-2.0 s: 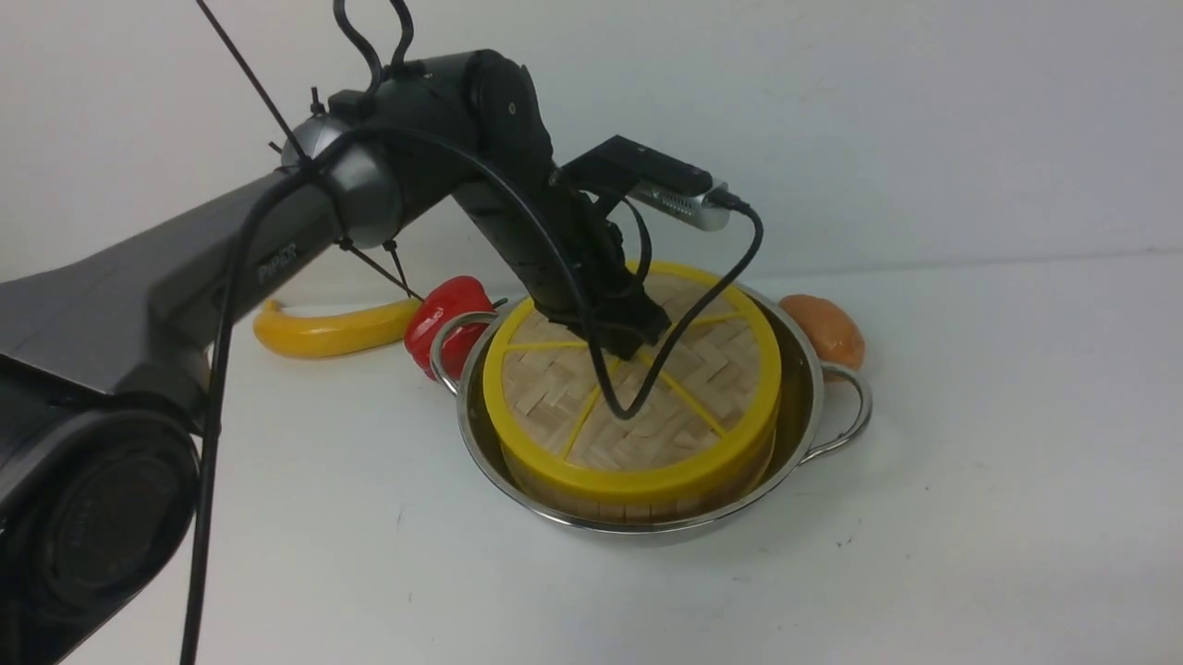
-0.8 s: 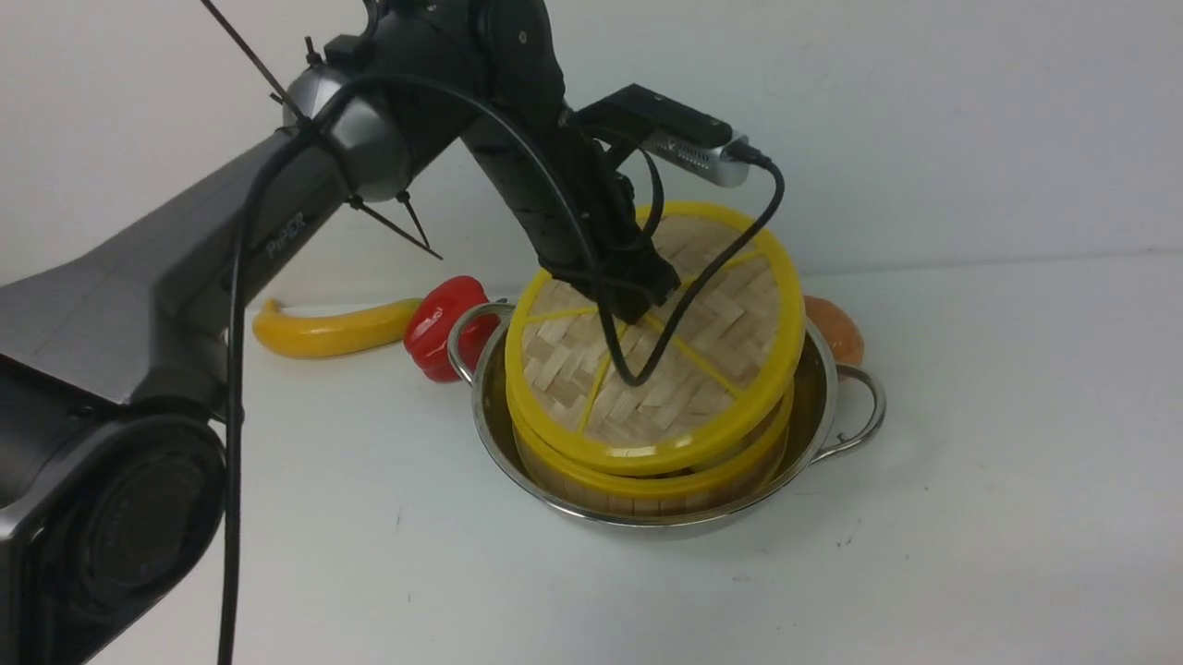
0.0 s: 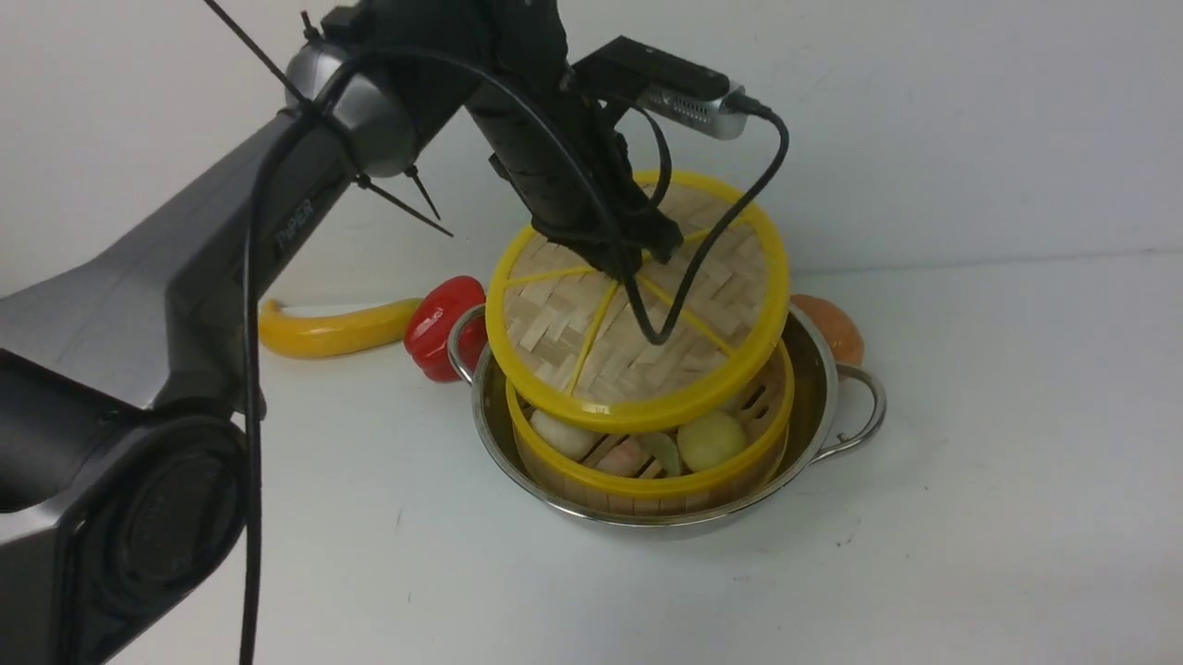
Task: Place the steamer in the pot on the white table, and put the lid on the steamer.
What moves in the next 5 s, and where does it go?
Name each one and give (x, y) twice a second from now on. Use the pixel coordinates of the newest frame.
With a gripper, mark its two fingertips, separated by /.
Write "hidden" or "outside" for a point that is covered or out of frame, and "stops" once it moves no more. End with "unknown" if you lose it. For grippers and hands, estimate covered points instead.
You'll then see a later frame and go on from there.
yellow-rimmed woven bamboo lid: (638, 303) (661, 340) (667, 323) (648, 326) (644, 344) (640, 366) (642, 379) (647, 381) (651, 362) (657, 330) (654, 320)
robot's left gripper: (638, 241)/(651, 248) (662, 280)/(675, 287) (671, 262)/(685, 268) (654, 254)/(668, 261) (644, 293)/(658, 301) (645, 301)/(658, 309) (655, 321)/(667, 329) (654, 318)/(665, 327) (663, 279)/(675, 288) (665, 262)/(677, 271) (646, 258)/(659, 266)

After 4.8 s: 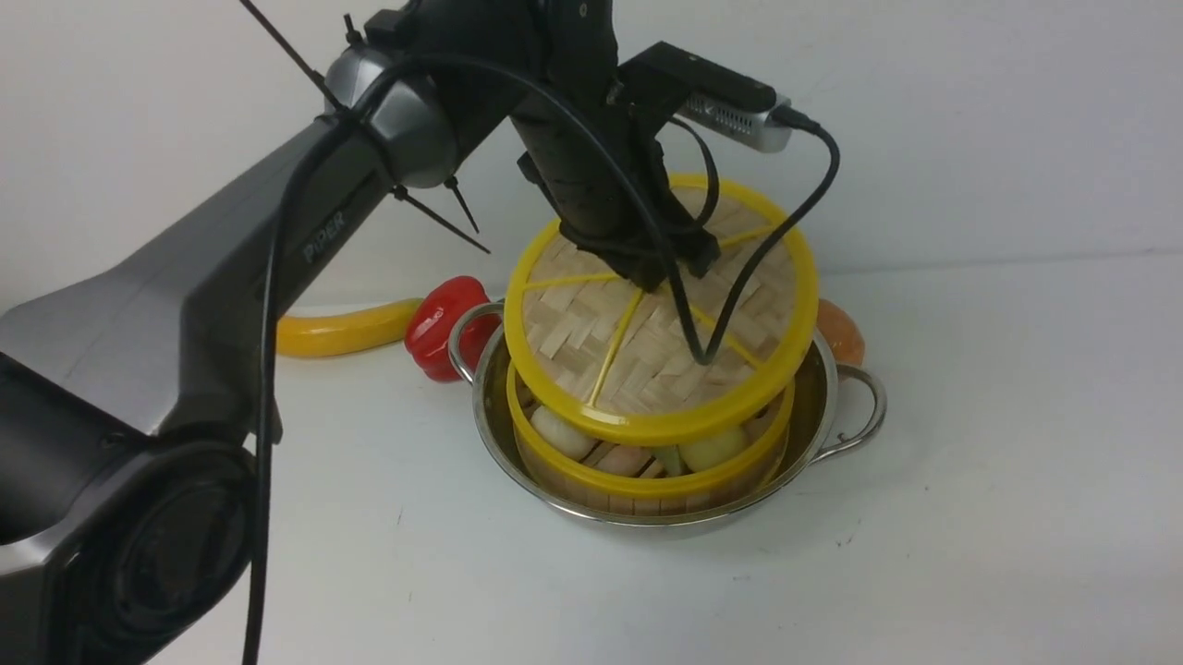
yellow-rimmed woven bamboo lid: (660, 310) (644, 334) (629, 357) (633, 367) (642, 370) stops
robot's left gripper: (661, 249)/(675, 257) (640, 259)/(653, 268) (633, 297)/(645, 305) (638, 311)/(649, 319) (656, 317)/(667, 326) (660, 306)/(671, 315) (663, 297)/(678, 311) (655, 253)/(681, 276) (664, 110)/(696, 132) (566, 97)/(602, 119) outside

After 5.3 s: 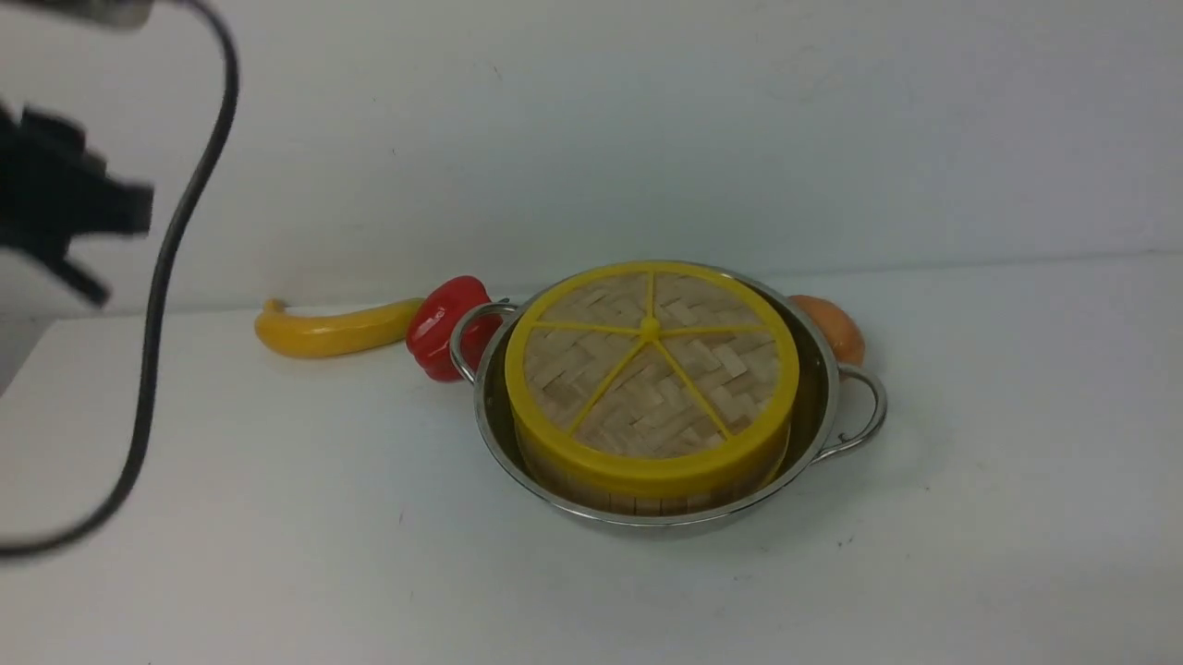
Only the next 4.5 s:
robot's left gripper: (43, 144)/(106, 156) outside outside outside outside outside stops

